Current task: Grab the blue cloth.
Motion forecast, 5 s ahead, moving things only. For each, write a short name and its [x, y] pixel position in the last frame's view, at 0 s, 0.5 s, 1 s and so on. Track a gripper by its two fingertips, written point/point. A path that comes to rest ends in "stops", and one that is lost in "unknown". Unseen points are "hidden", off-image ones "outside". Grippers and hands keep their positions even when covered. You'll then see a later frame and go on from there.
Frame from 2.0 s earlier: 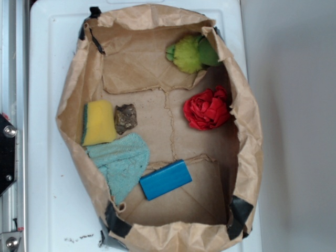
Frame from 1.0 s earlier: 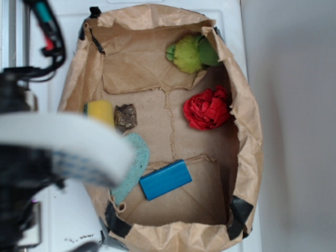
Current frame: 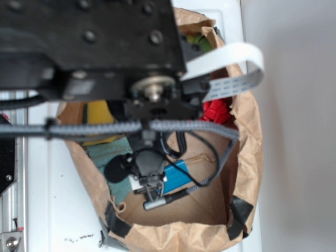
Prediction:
black robot gripper: [146, 105]/[146, 152] [136, 107]/[136, 152] [134, 108]/[134, 152] [113, 123]/[113, 168] [117, 129]/[117, 173] [132, 129]/[132, 174] [141, 118]/[141, 162] [135, 125]/[135, 167] [129, 130]/[129, 171] [122, 135]/[122, 176] [120, 141]/[119, 181]

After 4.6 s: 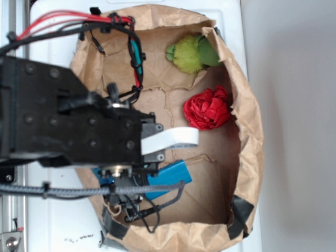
light blue cloth: [120, 164] hidden hidden hidden [120, 164] hidden hidden [130, 162] [133, 150] [137, 139] [122, 138]
blue rectangular block: [165, 180] [165, 180] [165, 180] [165, 180] [165, 180] [166, 180] [167, 187] [169, 200] stops
black robot gripper: [121, 135]/[121, 176] [119, 142]/[119, 182] [119, 147]/[118, 185] [119, 150]/[118, 183] [120, 153]/[118, 182] [120, 163]/[118, 174] [125, 162]/[124, 170] [137, 153]/[136, 161] [144, 141]/[143, 150] [151, 129]/[151, 138] [133, 128]/[133, 137]

